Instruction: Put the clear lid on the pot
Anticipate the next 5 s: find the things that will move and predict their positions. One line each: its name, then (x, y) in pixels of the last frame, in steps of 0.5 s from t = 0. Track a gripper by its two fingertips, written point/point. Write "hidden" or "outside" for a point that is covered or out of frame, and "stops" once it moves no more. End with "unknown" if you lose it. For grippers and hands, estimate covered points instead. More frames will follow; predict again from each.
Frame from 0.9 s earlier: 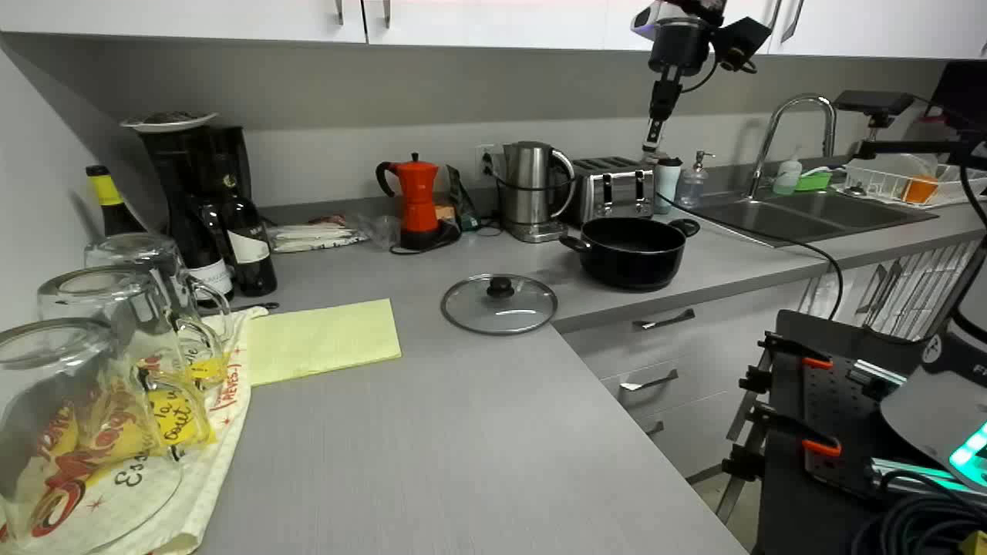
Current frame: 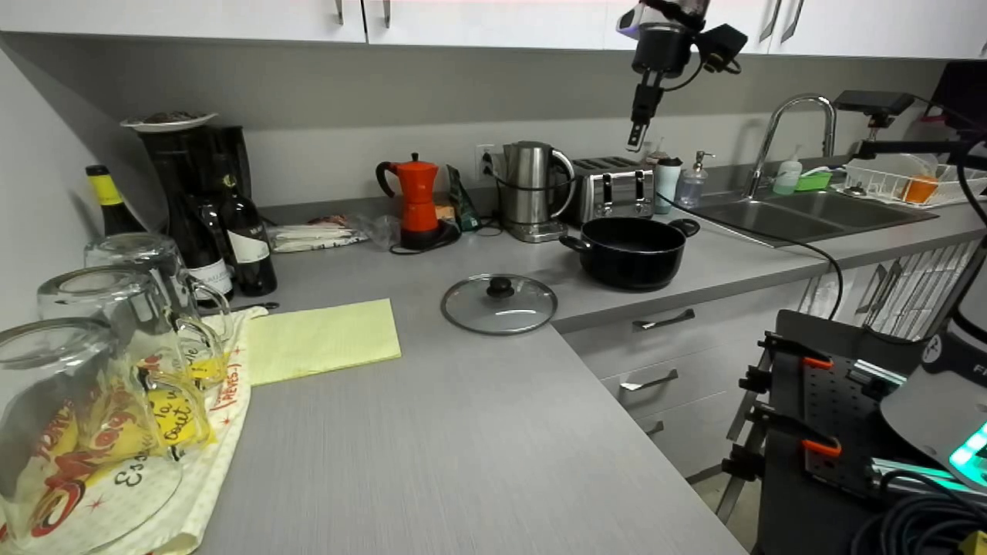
clear glass lid with black knob: (500, 304) (500, 304) (500, 304) (500, 304) (500, 304) (500, 304) (500, 304) (500, 304) (500, 304) (492, 298) (504, 264)
gripper: (633, 151)/(632, 151) (590, 158)/(581, 163) (547, 179)/(533, 191) (512, 208)/(496, 224) (500, 236)/(486, 254) (501, 255)/(487, 274) (505, 267)/(492, 287) (509, 275)/(495, 295) (504, 281)/(497, 292) (498, 278)/(491, 288) (491, 239)/(485, 249)

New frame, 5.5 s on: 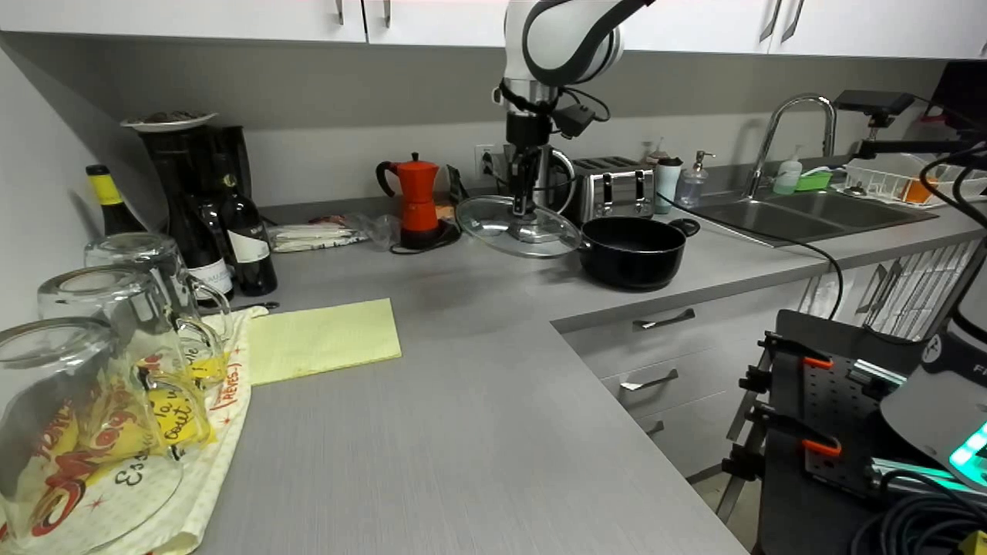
clear glass lid with black knob: (518, 227) (565, 215) (597, 214) (618, 222) (631, 230) stops
gripper: (526, 205)/(520, 213) (576, 195)/(567, 200) (609, 193)/(596, 197) (628, 206)/(613, 209) (640, 211)/(623, 214) (643, 214)/(625, 216) (642, 217)/(625, 219) (646, 215)/(628, 217) (644, 217)/(626, 219) (641, 218)/(623, 219) (639, 208)/(610, 212)

